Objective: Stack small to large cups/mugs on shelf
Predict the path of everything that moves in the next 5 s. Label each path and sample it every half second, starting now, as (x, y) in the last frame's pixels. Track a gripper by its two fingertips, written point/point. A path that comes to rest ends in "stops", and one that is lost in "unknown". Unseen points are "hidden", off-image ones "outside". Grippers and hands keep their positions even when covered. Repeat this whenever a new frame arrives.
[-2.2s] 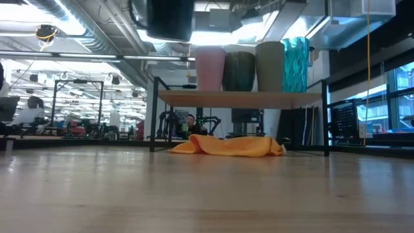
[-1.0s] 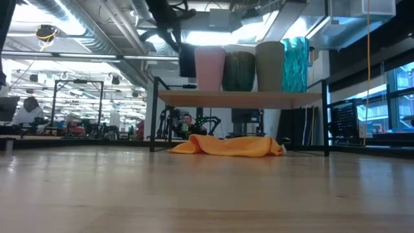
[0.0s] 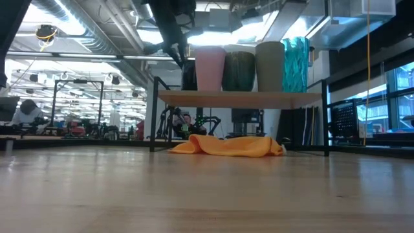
robot's left gripper: (185, 70)/(185, 70) (183, 70)/(184, 69) (181, 70)/(183, 70) (182, 70)/(184, 69) (183, 71)/(185, 70) (182, 71)/(186, 70) (181, 71)/(186, 70) (178, 42)/(183, 39) outside outside outside

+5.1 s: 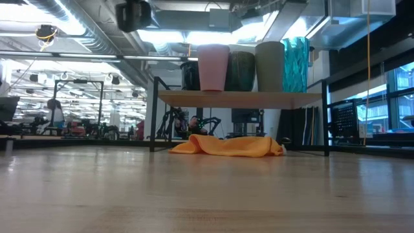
light blue mug: hidden hidden hidden hidden (411, 122) (332, 84) (241, 47) (182, 39) (186, 52) (183, 78) (176, 96)
robot's left gripper: outside outside (186, 8)/outside (188, 15)/(190, 4) (175, 34)/(178, 25) (174, 79)/(179, 72) (161, 59)/(167, 54) (127, 44)/(132, 39) (118, 42)/(123, 38) (110, 46)/(115, 42) (102, 45)/(107, 40)
robot's right gripper: outside outside outside outside outside (355, 61)/(355, 61) (263, 32)/(263, 32) (206, 25)/(206, 25) (202, 35)/(202, 35) (207, 58)/(207, 58) (198, 77)/(199, 77)

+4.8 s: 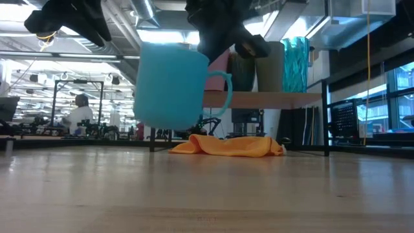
light blue mug: (175, 86) (177, 112) (178, 124) (178, 126) (178, 126) (179, 126) (179, 124) (177, 122) (177, 126) stops
robot's left gripper: (104, 46)/(109, 42) (99, 43)/(104, 38) (90, 40)/(96, 34) (95, 81)/(104, 73) (100, 103)/(109, 96) (124, 107)/(133, 101) (135, 111)/(143, 106) (139, 112)/(147, 108) (136, 107)/(143, 103) (133, 47)/(138, 41) (117, 37)/(123, 29)
robot's right gripper: (198, 64)/(199, 65) (198, 86)/(200, 87) (190, 76)/(201, 84) (231, 80)/(232, 81) (221, 97)/(221, 97) (208, 101)/(209, 101) (202, 90)/(204, 92) (190, 81)/(193, 84) (195, 58)/(197, 61) (200, 41)/(209, 50) (201, 78)/(217, 90)

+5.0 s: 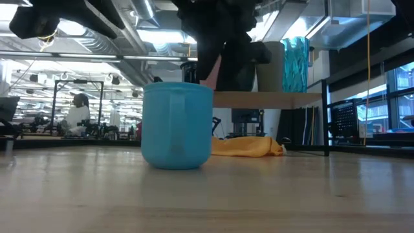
light blue mug: (177, 126) (177, 126) (177, 126) (177, 126) (177, 126) (180, 126) (173, 99) (162, 67) (161, 60) (167, 62) (170, 63)
robot's left gripper: (117, 37)/(123, 29) (114, 55)/(122, 46) outside (132, 33)/(121, 31) (151, 62)/(139, 62) (149, 95)/(137, 96) (148, 102)/(147, 102) (137, 52)/(137, 52) (138, 47)/(138, 47) (150, 51)/(150, 51) (155, 52)/(155, 52)
robot's right gripper: (201, 78)/(217, 90) (199, 80)/(215, 91) (214, 54)/(225, 66) outside outside outside outside outside outside outside outside

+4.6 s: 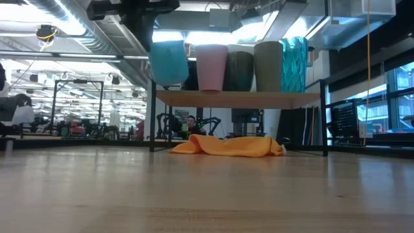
light blue mug: (169, 63) (170, 64) (171, 65) (171, 65) (172, 66) (173, 67) (173, 67) stops
robot's left gripper: (150, 52)/(150, 52) (157, 52)/(157, 52) (153, 53)/(153, 54) (154, 57)/(153, 57) (155, 58)/(155, 58) (156, 60)/(155, 61) (159, 59)/(156, 60) (159, 59)/(155, 60) (161, 58)/(156, 60) (163, 52)/(159, 54) (149, 38)/(146, 39)

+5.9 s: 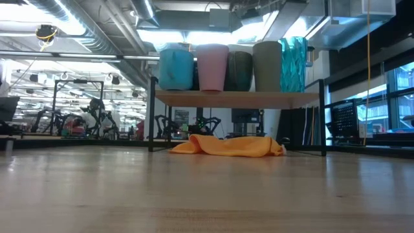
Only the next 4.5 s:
robot's left gripper: outside outside outside outside outside outside outside outside outside (114, 20)/(111, 14)

